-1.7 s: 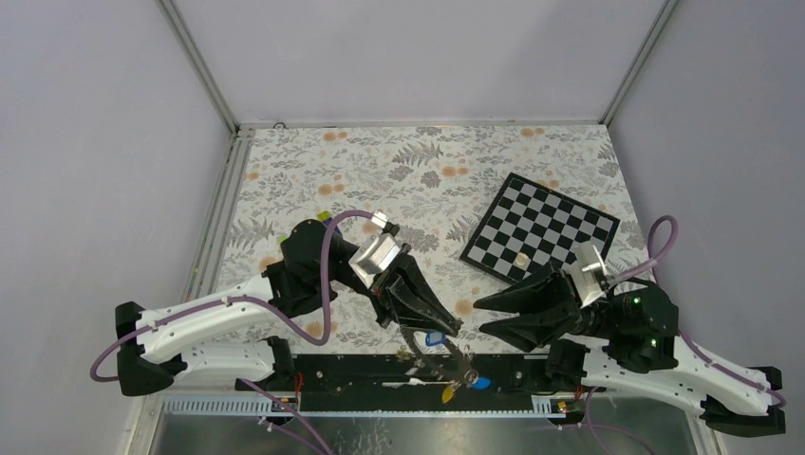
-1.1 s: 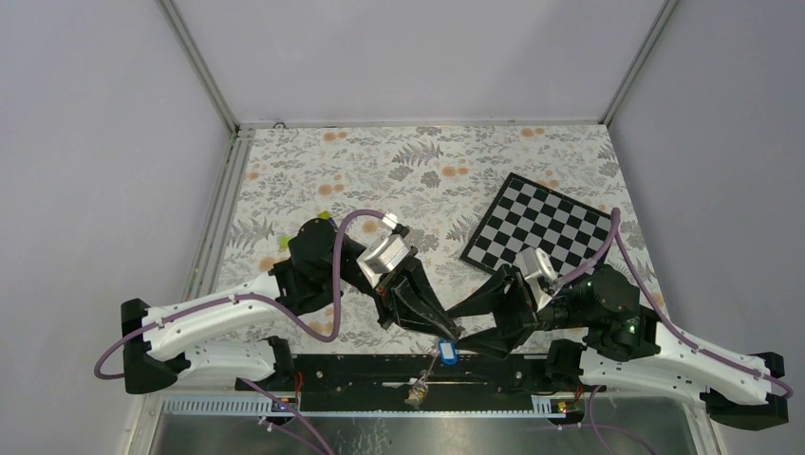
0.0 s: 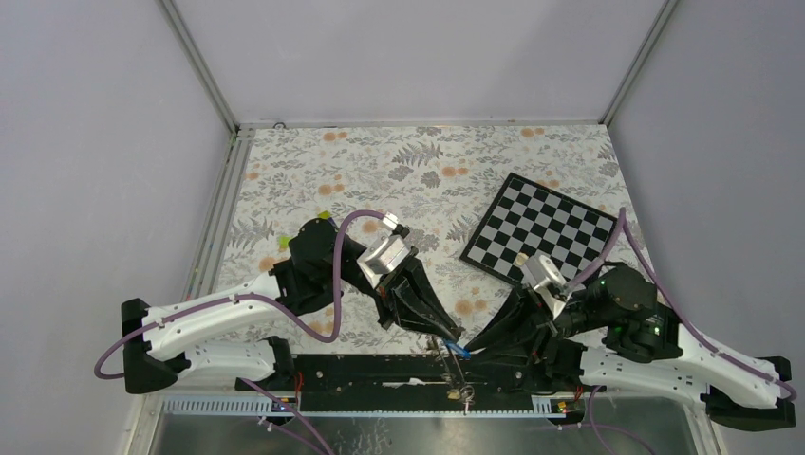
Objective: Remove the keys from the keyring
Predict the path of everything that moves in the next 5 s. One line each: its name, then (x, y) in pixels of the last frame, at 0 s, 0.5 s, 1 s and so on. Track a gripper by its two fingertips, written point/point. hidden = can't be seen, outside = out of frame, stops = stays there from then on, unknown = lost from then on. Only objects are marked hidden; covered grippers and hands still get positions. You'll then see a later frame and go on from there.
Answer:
large metal keyring with tagged keys: (457, 370) (452, 369) (448, 368) (444, 367) (438, 364) (433, 361) (430, 358) (448, 358) stops
robot's right gripper: (466, 358)/(461, 347) (456, 369)/(450, 358) (498, 346)/(490, 322) (465, 342)/(458, 313) (450, 342)/(445, 320) (445, 347)/(438, 329) (445, 350)/(439, 334) (452, 353)/(446, 335) (453, 352)/(449, 340) (452, 353)/(445, 337) (446, 347)/(443, 339)

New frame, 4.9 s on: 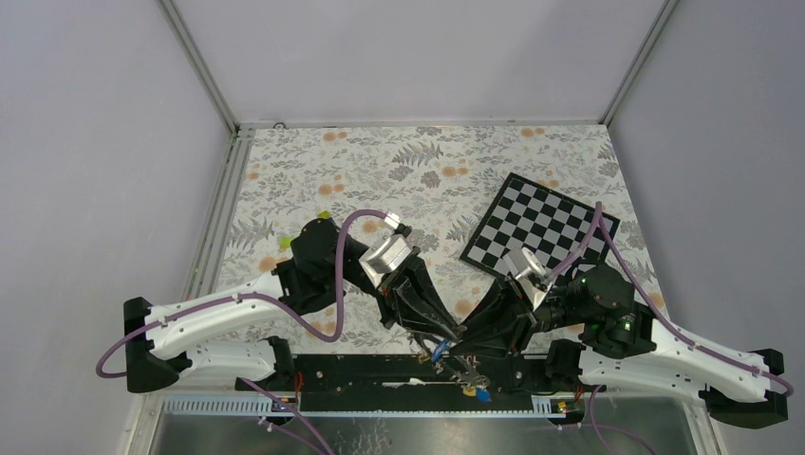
large metal keyring with tagged keys: (450, 359) (458, 360) (466, 360) (471, 355) (469, 349) (472, 349) (442, 364) (450, 344) stops
robot's left gripper: (462, 337)/(462, 337) (460, 336)/(459, 337) (458, 335)/(457, 335) (459, 332)/(459, 332) (461, 329)/(460, 329) (462, 326)/(461, 328) (460, 328)/(460, 329) (460, 328)/(459, 328) (436, 274)/(442, 291) (412, 290)/(431, 300) (406, 299)/(427, 307)
robot's right gripper: (446, 349)/(442, 338) (449, 336)/(449, 336) (461, 333)/(461, 333) (470, 325)/(470, 324) (469, 316)/(469, 316) (469, 312)/(469, 312) (493, 318)/(489, 308) (487, 303)/(485, 292) (480, 273)/(495, 271) (488, 293)/(509, 296) (480, 306)/(500, 314)

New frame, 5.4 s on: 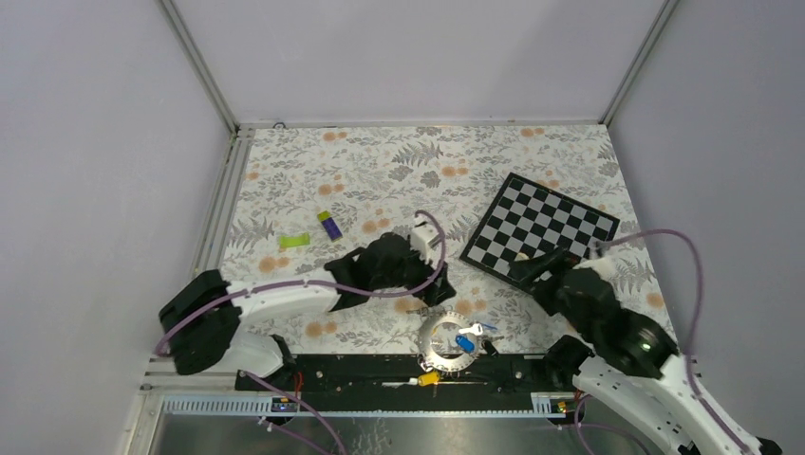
large metal keyring with tagged keys: (450, 344) (450, 344) (450, 344) (450, 344) (448, 337) (451, 311) (453, 285) (451, 262) (444, 251) (442, 255) (441, 263)
robot's left gripper: (437, 275)/(455, 292) (484, 308)/(494, 329) (494, 318)/(498, 332) (493, 321)/(493, 321) (493, 318)/(493, 318) (507, 293)/(507, 293) (492, 261)/(492, 261) (467, 221)/(467, 221) (464, 208)/(464, 208) stops
robot's right gripper: (510, 262)/(526, 281) (587, 226)/(597, 245) (590, 230)/(602, 247) (589, 233)/(600, 250) (590, 235)/(601, 252) (588, 236)/(600, 253) (576, 238)/(594, 246) (497, 258)/(516, 248) (458, 262)/(468, 240) (453, 260)/(464, 234) (455, 246)/(460, 231)

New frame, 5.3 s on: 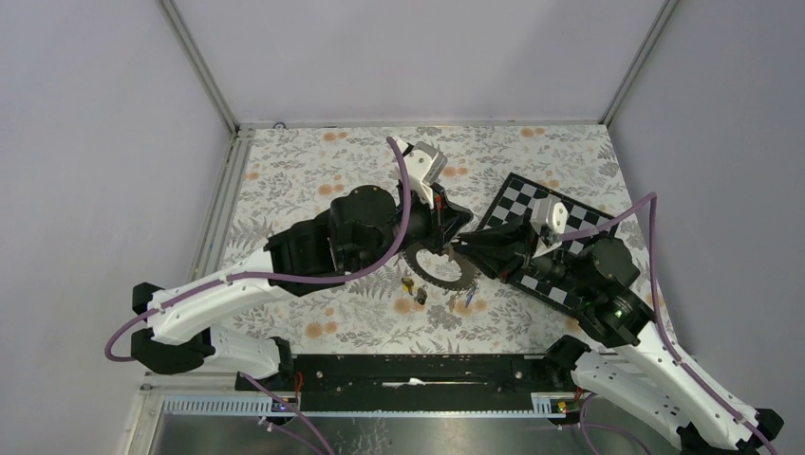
large metal keyring with tagged keys: (441, 270) (455, 274) (449, 273) (443, 272) (450, 269) (456, 266) (460, 269) (461, 278) (461, 288) (459, 299) (456, 309)
robot's left gripper: (472, 213)/(472, 213) (473, 214)/(473, 214) (471, 214)/(471, 214) (465, 217)/(465, 217) (459, 219)/(459, 219) (459, 219)/(459, 220) (461, 217)/(461, 217) (461, 215)/(461, 216) (453, 238)/(453, 239) (450, 258)/(450, 259) (445, 269)/(445, 270)
robot's right gripper: (452, 244)/(456, 234) (451, 242)/(451, 241) (456, 240)/(456, 240) (461, 240)/(461, 240) (467, 244)/(467, 244) (471, 244)/(471, 244) (474, 242)/(474, 242) (476, 242)/(476, 242) (482, 258)/(482, 258) (483, 278)/(483, 278) (484, 285)/(484, 285)

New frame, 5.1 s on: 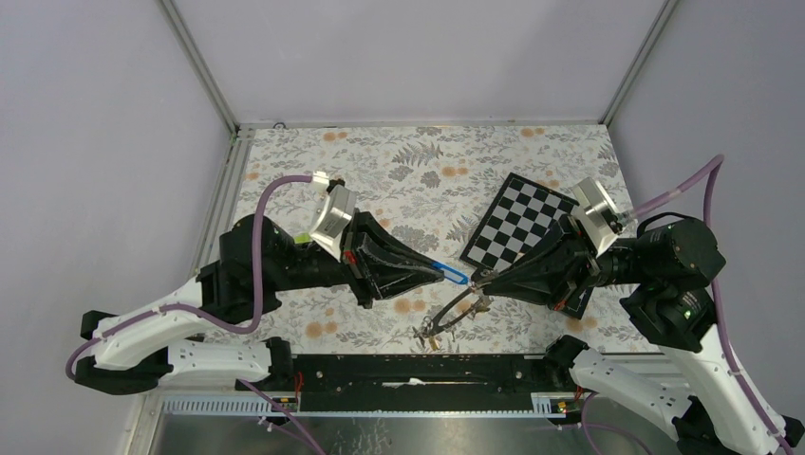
large metal keyring with tagged keys: (455, 310) (460, 322) (496, 355) (477, 334) (465, 288) (484, 290) (462, 280) (464, 289) (445, 282) (458, 288) (470, 294)
robot's left gripper: (445, 269)/(445, 271) (445, 270)/(445, 273) (445, 260)/(445, 272) (464, 267)/(463, 288) (425, 232)/(431, 252) (438, 247)/(447, 259) (429, 263)/(455, 297) (419, 249)/(453, 277) (427, 254)/(456, 283) (434, 259)/(457, 284) (446, 266)/(462, 285)
robot's right gripper: (484, 286)/(484, 286) (487, 288)/(487, 288) (512, 306)/(512, 306) (490, 293)/(490, 293) (475, 239)/(475, 239) (486, 256)/(486, 256) (477, 248)/(477, 248) (468, 245)/(468, 245) (461, 258)/(461, 258) (460, 269)/(460, 269) (462, 276)/(462, 276)

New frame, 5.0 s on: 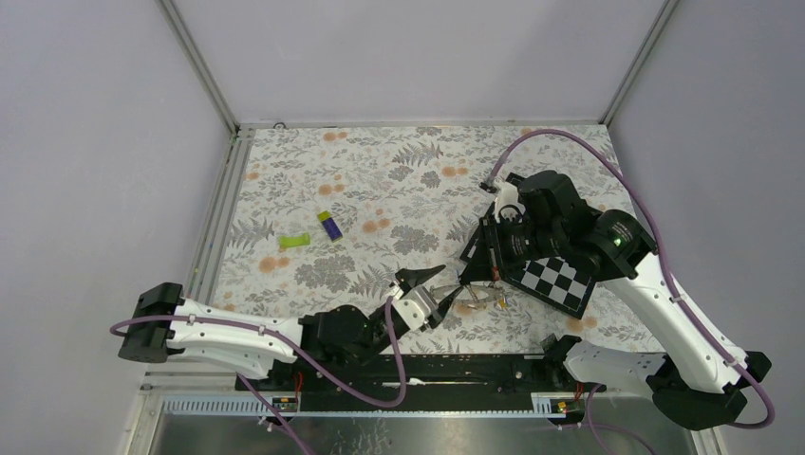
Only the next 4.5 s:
large metal keyring with tagged keys: (470, 294) (470, 296) (463, 306) (465, 303) (460, 302) (466, 309) (462, 305) (466, 315) stops
robot's left gripper: (447, 267)/(462, 286) (460, 277)/(468, 289) (462, 280)/(468, 288) (463, 281)/(468, 288) (459, 274)/(470, 291) (462, 279)/(467, 286) (463, 280)/(467, 287) (458, 272)/(458, 272) (428, 248)/(448, 263) (410, 253)/(437, 267)
robot's right gripper: (462, 276)/(462, 276) (462, 278)/(462, 278) (462, 280)/(462, 280) (463, 281)/(463, 281) (462, 282)/(462, 282) (461, 280)/(461, 280) (461, 281)/(462, 280) (462, 293)/(467, 290) (471, 292)/(482, 290) (483, 283)/(500, 287)

